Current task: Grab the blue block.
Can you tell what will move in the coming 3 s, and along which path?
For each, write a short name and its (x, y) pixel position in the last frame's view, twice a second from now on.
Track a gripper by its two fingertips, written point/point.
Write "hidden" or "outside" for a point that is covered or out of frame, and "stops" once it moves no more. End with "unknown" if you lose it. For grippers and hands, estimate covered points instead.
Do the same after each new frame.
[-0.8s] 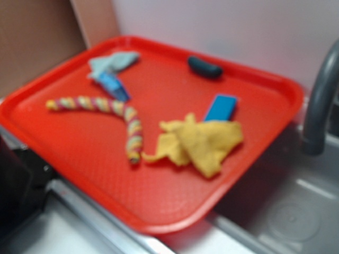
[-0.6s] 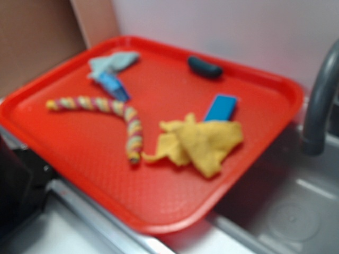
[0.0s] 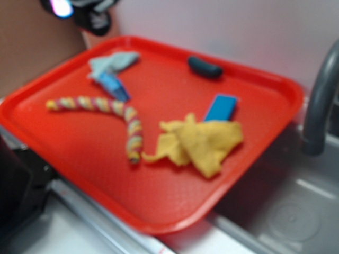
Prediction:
blue block: (219, 113) (219, 113) (219, 113) (219, 113) (218, 113) (197, 101) (150, 70)
yellow cloth: (197, 143) (197, 143) (197, 143) (197, 143) (197, 143) (188, 141) (179, 138)
black robot gripper: (60, 15)/(92, 31) (108, 32)/(157, 44) (143, 52)/(194, 61) (182, 88)/(230, 95) (197, 105)/(239, 111) (184, 94)/(220, 101) (146, 60)/(175, 70)

